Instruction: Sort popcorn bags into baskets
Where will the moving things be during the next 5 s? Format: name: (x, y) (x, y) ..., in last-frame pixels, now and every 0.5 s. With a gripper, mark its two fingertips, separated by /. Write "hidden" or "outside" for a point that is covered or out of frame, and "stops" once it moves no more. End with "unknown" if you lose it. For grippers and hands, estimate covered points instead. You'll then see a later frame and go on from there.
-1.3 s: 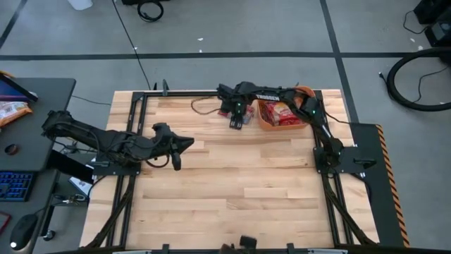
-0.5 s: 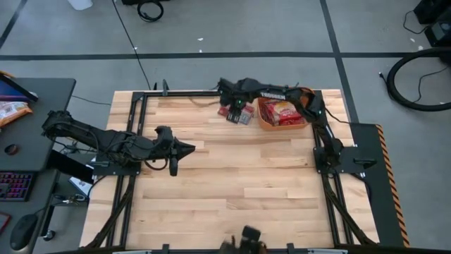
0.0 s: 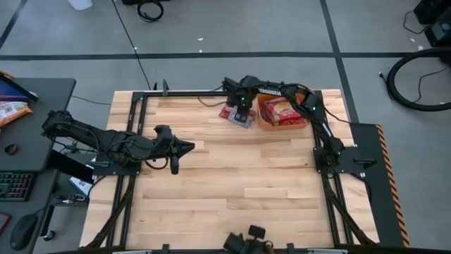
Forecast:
red popcorn bag: (237, 115) (232, 131) (227, 146) (221, 162) (222, 162) (223, 162) (223, 162) stops
robot's left gripper: (195, 145)/(196, 146) (195, 145)/(196, 147) (188, 171)/(188, 172) (197, 168)/(198, 172) (203, 157)/(202, 166) (206, 157)/(204, 165) (206, 158)/(204, 165) (204, 164)/(204, 165) (209, 164)/(209, 164) stops
robot's right gripper: (243, 116)/(244, 112) (232, 141)/(232, 137) (235, 139)/(236, 135) (243, 123)/(245, 119) (247, 117)/(249, 113) (244, 114)/(246, 110) (243, 115)/(245, 111) (243, 117)/(244, 112) (243, 142)/(243, 137) (241, 166)/(240, 158) (236, 173)/(235, 162)

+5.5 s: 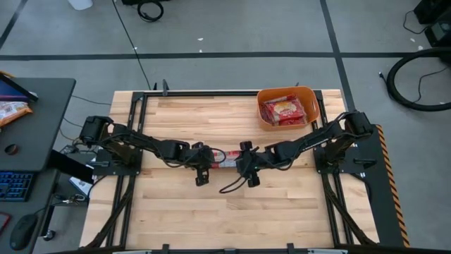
red popcorn bag: (227, 159) (228, 157) (232, 152) (237, 145) (253, 136) (273, 126) (281, 114) (292, 108) (296, 112) (303, 111) (297, 107)
robot's left gripper: (212, 168)/(212, 168) (216, 167)/(216, 167) (218, 167)/(218, 169) (212, 158)/(213, 164) (211, 152)/(212, 159) stops
robot's right gripper: (237, 172)/(234, 161) (241, 166)/(240, 157) (240, 159)/(239, 158) (247, 150)/(247, 149) (269, 135)/(269, 135) (284, 128)/(284, 127) (289, 125)/(289, 125) (298, 115)/(299, 116) (301, 119)/(301, 120) (305, 119)/(305, 120) (301, 107)/(301, 108)

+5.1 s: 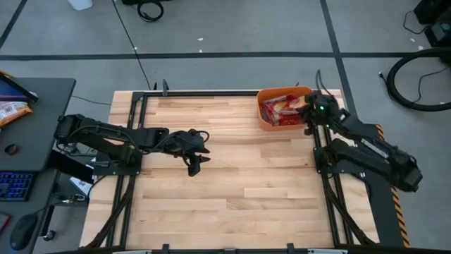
robot's left gripper: (210, 153)/(211, 159) (209, 157)/(210, 163) (207, 162)/(207, 168) (195, 151)/(195, 155) (186, 141)/(185, 144) (184, 139)/(184, 143) (185, 149)/(185, 151) (178, 147)/(178, 147) (174, 142)/(174, 142) stops
robot's right gripper: (297, 108)/(297, 110) (279, 104)/(279, 110) (274, 98)/(273, 102) (278, 116)/(278, 116) (278, 126)/(278, 126) (278, 140)/(278, 139) (279, 147)/(279, 147) (289, 140)/(288, 139) (287, 142)/(287, 141) (282, 146)/(282, 146) (282, 150)/(282, 149)

